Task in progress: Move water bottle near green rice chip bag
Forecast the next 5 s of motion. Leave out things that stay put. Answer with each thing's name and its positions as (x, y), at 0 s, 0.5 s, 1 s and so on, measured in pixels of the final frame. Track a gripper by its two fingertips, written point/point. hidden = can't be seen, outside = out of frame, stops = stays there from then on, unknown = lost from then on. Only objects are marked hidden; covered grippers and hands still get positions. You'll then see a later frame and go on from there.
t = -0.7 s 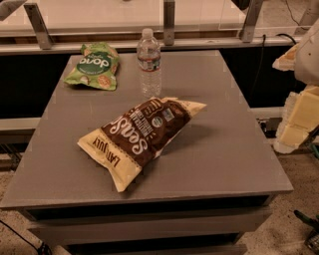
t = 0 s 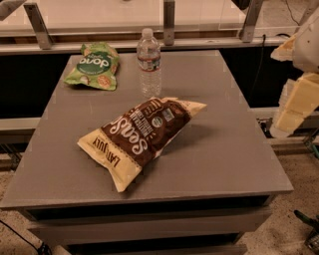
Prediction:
robot gripper with yellow fingers: (277, 133)/(272, 55) (258, 99)/(262, 33) (230, 73)/(239, 18) (226, 70)/(236, 15) (213, 68)/(223, 15) (196, 66)/(207, 15) (179, 65)/(190, 15) (165, 69)/(176, 24) (150, 74)/(162, 32) (143, 75)/(153, 44) (140, 75)/(147, 53)

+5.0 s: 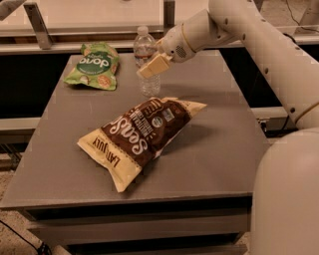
clear water bottle: (147, 62) (146, 60) (147, 52) (144, 43) (135, 44) (130, 47) (127, 48) (124, 48) stops
robot gripper with yellow fingers: (140, 75)/(147, 53) (140, 72)/(145, 52) (140, 63)/(145, 45) (137, 53)/(142, 36) (126, 54)/(132, 37) (121, 56)/(127, 39) (118, 58)/(124, 41) (115, 59)/(122, 40) (113, 62)/(123, 39) (113, 67)/(127, 32) (116, 64)/(133, 25)

